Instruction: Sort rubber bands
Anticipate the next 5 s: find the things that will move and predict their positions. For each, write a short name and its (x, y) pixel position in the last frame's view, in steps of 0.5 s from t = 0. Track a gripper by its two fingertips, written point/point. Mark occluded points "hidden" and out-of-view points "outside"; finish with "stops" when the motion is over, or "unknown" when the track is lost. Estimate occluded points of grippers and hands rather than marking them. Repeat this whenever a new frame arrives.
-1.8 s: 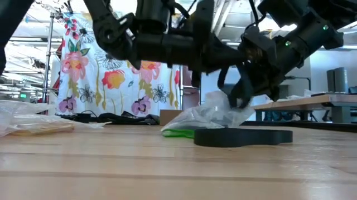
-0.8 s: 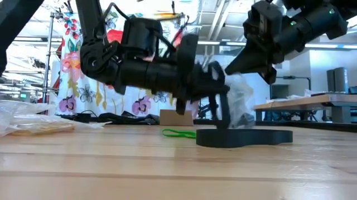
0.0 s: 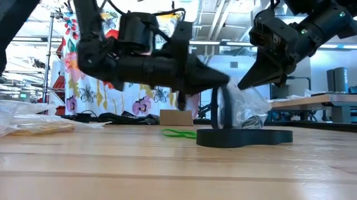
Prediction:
black rubber band: (222, 107) (175, 100) (203, 109) (200, 116) (196, 123) (192, 130) stops
clear plastic bag: (243, 108) (236, 102) (237, 103) (238, 104) (239, 106) (239, 107) (237, 103) (234, 100) (228, 99) (224, 97) (225, 98)
green rubber band: (182, 133) (182, 133) (182, 133) (177, 133) (173, 133) (168, 133) stops
robot's left gripper: (228, 79)/(228, 79) (194, 71)/(194, 71) (208, 87)/(210, 84) (220, 69)/(221, 68) (167, 131)/(169, 122) (217, 62)/(219, 66) (228, 65)/(223, 74) (223, 71)/(218, 79) (214, 74)/(214, 75) (214, 61)/(214, 61) (213, 65)/(213, 65)
robot's right gripper: (238, 87)/(238, 87) (232, 79)/(232, 79) (233, 81)/(233, 81) (239, 89)/(239, 89) (239, 89)/(239, 89) (239, 88)/(239, 88) (234, 77)/(234, 77) (229, 68)/(229, 68) (228, 73)/(228, 73) (225, 73)/(225, 73) (228, 73)/(228, 73)

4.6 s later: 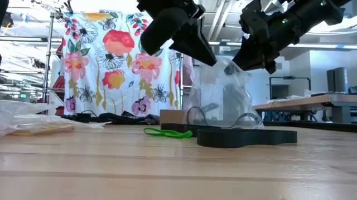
black rubber band: (190, 130) (190, 130) (189, 130) (189, 130) (189, 130) (189, 130) (189, 130) (189, 130) (188, 130) (187, 129) (183, 128)
clear plastic bag: (224, 96) (225, 98) (222, 105) (215, 107) (224, 107) (216, 114) (217, 113) (215, 111) (214, 108) stops
robot's left gripper: (212, 63)/(212, 63) (213, 65)/(213, 65) (192, 92)/(192, 92) (210, 83)/(210, 83) (211, 85)/(211, 85) (200, 102)/(200, 102) (200, 103)/(200, 103) (192, 99)/(194, 101) (169, 95)/(168, 98) (164, 118)/(163, 123) (161, 131)/(161, 132)
robot's right gripper: (225, 72)/(225, 72) (228, 75)/(228, 75) (219, 96)/(219, 96) (225, 97)/(225, 97) (228, 89)/(228, 89) (217, 105)/(217, 105) stops

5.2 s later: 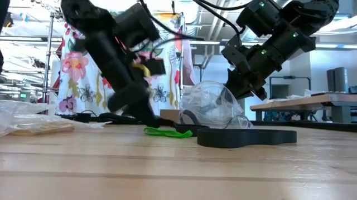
black rubber band: (181, 127) (159, 44) (180, 36) (203, 33) (210, 41) (211, 53) (210, 63) (208, 75) (203, 88) (198, 102) (191, 104)
clear plastic bag: (214, 107) (213, 107) (212, 106) (210, 105) (210, 105) (209, 105) (205, 103) (204, 100) (211, 99) (219, 98) (221, 104)
robot's left gripper: (156, 126)/(156, 126) (173, 19)/(173, 19) (194, 20)/(194, 20) (214, 8)/(214, 8) (210, 29)/(210, 29) (215, 38)/(215, 38) (217, 50)/(217, 50) (215, 65)/(215, 65) (200, 82)/(200, 82) (196, 85)/(196, 85) (195, 87)/(195, 87)
robot's right gripper: (216, 103)/(216, 103) (216, 102)/(216, 102) (212, 97)/(212, 97) (212, 97)/(212, 97) (212, 97)/(212, 97) (211, 97)/(211, 97) (208, 91)/(208, 91) (203, 78)/(203, 78) (203, 63)/(203, 63) (206, 64)/(206, 64) (204, 78)/(204, 78)

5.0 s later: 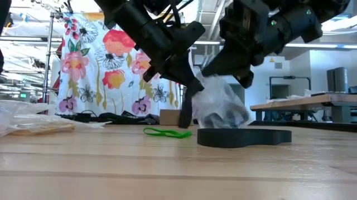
black rubber band: (191, 104) (189, 104) (191, 102) (196, 110) (203, 121) (206, 121) (208, 121) (206, 115) (202, 89) (201, 72) (207, 75)
clear plastic bag: (221, 104) (216, 106) (217, 106) (225, 114) (235, 126) (235, 124) (235, 123) (230, 120) (225, 114) (219, 107) (219, 98)
robot's left gripper: (195, 87)/(195, 87) (198, 87)/(198, 87) (198, 88)/(204, 83) (199, 88)/(204, 85) (204, 91)/(208, 90) (192, 98)/(194, 95) (197, 119)/(204, 118) (204, 120)/(204, 119) (199, 91)/(199, 91) (208, 61)/(208, 61) (207, 67)/(207, 67)
robot's right gripper: (203, 75)/(203, 75) (198, 77)/(198, 77) (198, 78)/(198, 78) (204, 94)/(204, 94) (209, 122)/(209, 122) (207, 118)/(207, 118) (206, 117)/(206, 117) (205, 115)/(205, 115) (211, 97)/(211, 97) (207, 87)/(207, 87) (210, 70)/(210, 70)

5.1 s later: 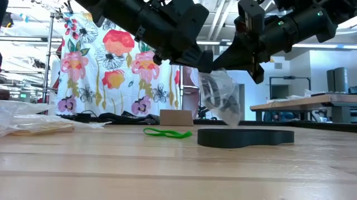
black rubber band: (208, 76) (209, 77) (211, 78) (215, 77) (212, 84) (213, 82) (218, 70) (228, 57) (244, 52) stops
clear plastic bag: (220, 97) (223, 94) (225, 91) (228, 87) (222, 91) (227, 85) (230, 74) (237, 63) (259, 56) (263, 52) (266, 47)
robot's left gripper: (210, 66)/(210, 66) (209, 69)/(209, 69) (215, 68)/(215, 68) (220, 69)/(220, 69) (201, 85)/(201, 85) (207, 79)/(207, 78) (199, 66)/(206, 55) (182, 38)/(187, 27) (174, 34)/(177, 25) (165, 33)/(166, 26) (203, 57)/(209, 43)
robot's right gripper: (211, 66)/(211, 66) (213, 59)/(213, 59) (216, 56)/(216, 56) (215, 51)/(215, 51) (217, 57)/(217, 57) (215, 48)/(215, 48) (218, 54)/(218, 54) (231, 29)/(231, 29) (244, 21)/(244, 21) (247, 18)/(247, 18) (267, 8)/(267, 8)

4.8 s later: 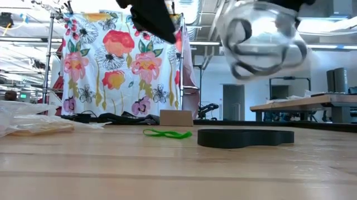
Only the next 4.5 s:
black rubber band: (243, 47) (245, 61) (247, 76) (247, 89) (239, 92) (231, 96) (228, 93) (223, 86) (227, 76) (240, 68)
wide black rubber band: (245, 138) (244, 128) (243, 117) (243, 102) (246, 72) (248, 43) (227, 36) (228, 38) (229, 45) (232, 51)
clear plastic bag: (265, 42) (268, 55) (271, 69) (272, 80) (266, 85) (260, 89) (254, 88) (247, 80) (247, 69) (252, 62)
robot's left gripper: (175, 42)/(174, 32) (221, 116)/(233, 114) (211, 144)/(219, 147) (230, 54)/(231, 54) (231, 30)/(231, 30) (239, 21)/(239, 21) (232, 17)/(232, 17) (231, 31)/(231, 31) (221, 30)/(221, 30) (234, 45)/(234, 45)
robot's right gripper: (252, 10)/(252, 10) (268, 20)/(268, 20) (262, 22)/(262, 22) (269, 59)/(269, 59) (246, 55)/(246, 55) (242, 50)/(242, 50) (240, 51)/(240, 51) (229, 39)/(229, 39) (230, 33)/(230, 33) (232, 37)/(232, 37)

